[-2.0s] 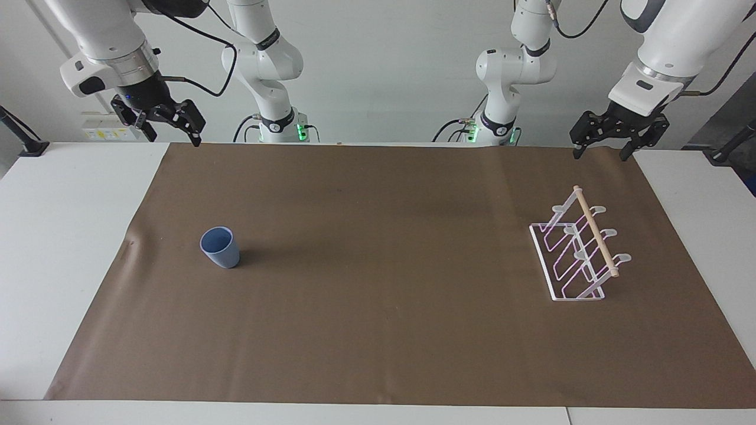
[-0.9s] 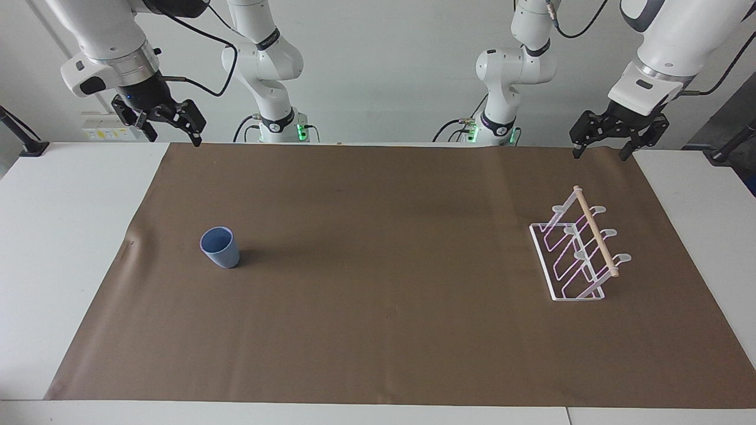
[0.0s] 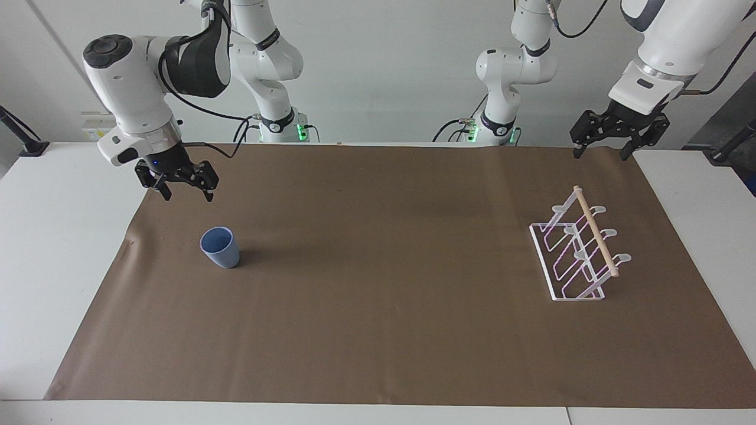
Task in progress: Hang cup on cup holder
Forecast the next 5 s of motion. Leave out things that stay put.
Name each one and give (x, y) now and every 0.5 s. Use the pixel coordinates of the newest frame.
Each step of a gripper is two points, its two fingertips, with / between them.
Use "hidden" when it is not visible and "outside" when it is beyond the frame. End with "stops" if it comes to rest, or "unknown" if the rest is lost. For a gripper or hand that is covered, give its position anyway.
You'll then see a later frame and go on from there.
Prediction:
blue cup: (220, 247) (220, 247) (220, 247) (220, 247) (219, 246) (224, 242) (249, 231) (274, 221) (302, 208) (342, 183) (373, 162)
robot's left gripper: (579, 155)/(622, 157) (579, 155)/(622, 157) (579, 155)/(622, 157) (579, 155)/(622, 157) (579, 155)/(622, 157) (578, 155)/(621, 157) (577, 155)/(620, 157) (566, 157)/(608, 160) (539, 151)/(570, 154) (505, 144)/(516, 140) (459, 140)/(448, 121)
robot's right gripper: (170, 197)/(209, 198) (181, 237)/(217, 236) (186, 242)/(221, 240) (187, 245)/(215, 244) (203, 246)/(205, 246) (204, 243)/(206, 242) (231, 231)/(233, 231) (251, 222)/(253, 222) (281, 213)/(283, 212) (323, 190)/(324, 189) (364, 169)/(364, 168)

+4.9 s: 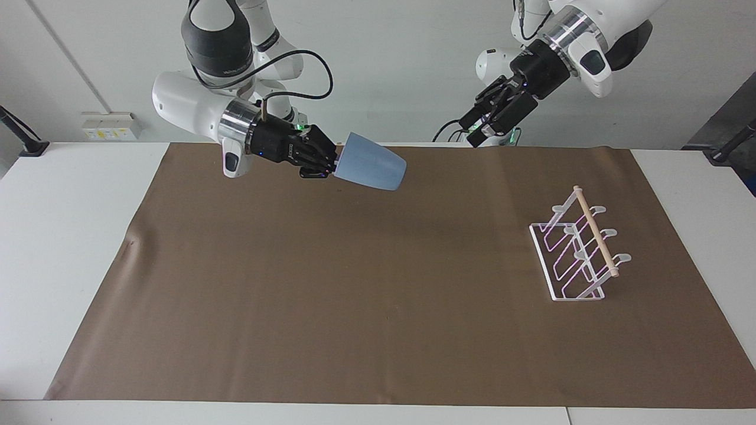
blue cup: (370, 163) (380, 157) (389, 151) (394, 148) (400, 149) (399, 148) (395, 148) (392, 153) (396, 154) (405, 158) (427, 178)
robot's left gripper: (471, 141)/(462, 126) (451, 143)/(436, 116) (449, 155)/(433, 124) (440, 160)/(425, 126) (428, 176)/(414, 139) (414, 174)/(402, 137) (410, 172)/(400, 139) (411, 172)/(401, 139) (417, 169)/(406, 141) (428, 169)/(415, 142) (446, 185)/(433, 160)
robot's right gripper: (354, 173)/(355, 171) (367, 170)/(367, 168) (382, 161)/(382, 159) (383, 160)/(383, 159) (389, 162)/(389, 160) (388, 162)/(388, 160) (384, 163)/(384, 161) (384, 164)/(384, 162) (384, 177)/(385, 156) (379, 180)/(380, 150) (348, 194)/(357, 167)

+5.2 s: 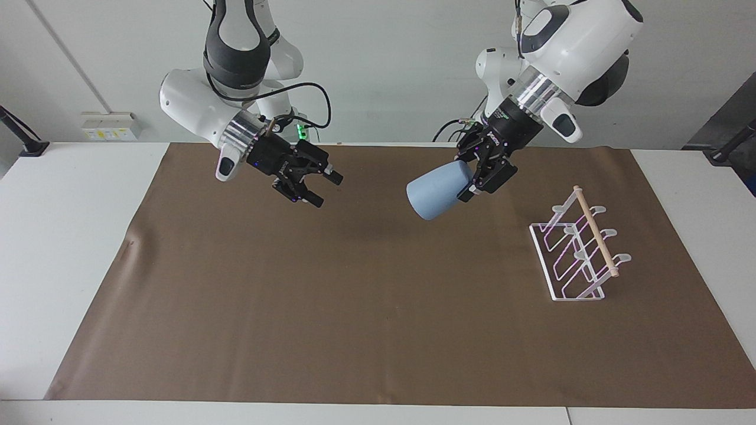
blue cup: (439, 190) (478, 206) (529, 218) (563, 227) (586, 235) (593, 243) (592, 250) (584, 254) (578, 257) (572, 262) (566, 268)
robot's left gripper: (460, 197)/(449, 174) (494, 211)/(492, 194) (546, 223)/(550, 209) (574, 231)/(584, 218) (601, 239)/(613, 225) (604, 249)/(616, 234) (602, 257)/(614, 242) (592, 261)/(604, 246) (586, 264)/(598, 249) (586, 264)/(598, 250) (592, 256)/(608, 238)
robot's right gripper: (325, 202)/(342, 181) (268, 212)/(299, 204) (230, 210)/(267, 209) (207, 180)/(247, 181) (166, 157)/(205, 162) (145, 143)/(187, 147) stops

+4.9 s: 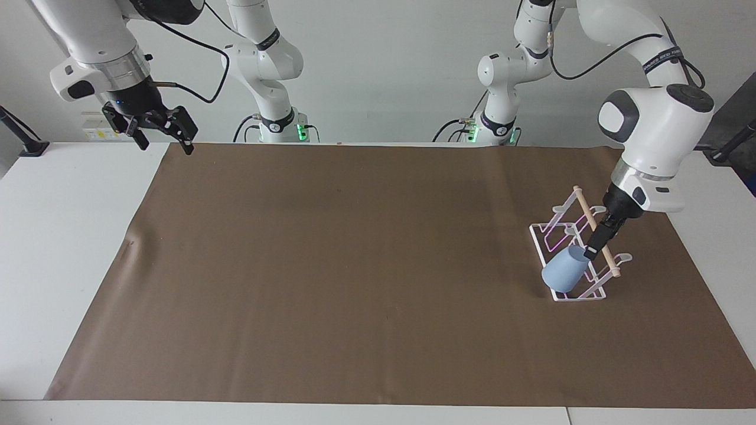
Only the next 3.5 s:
robot's left gripper: (591, 258)/(607, 239) (585, 219)/(616, 210) (585, 172)/(627, 172) (587, 167)/(630, 169) (590, 160)/(634, 162) (579, 156)/(622, 160) (558, 151)/(600, 156) (559, 151)/(602, 156)

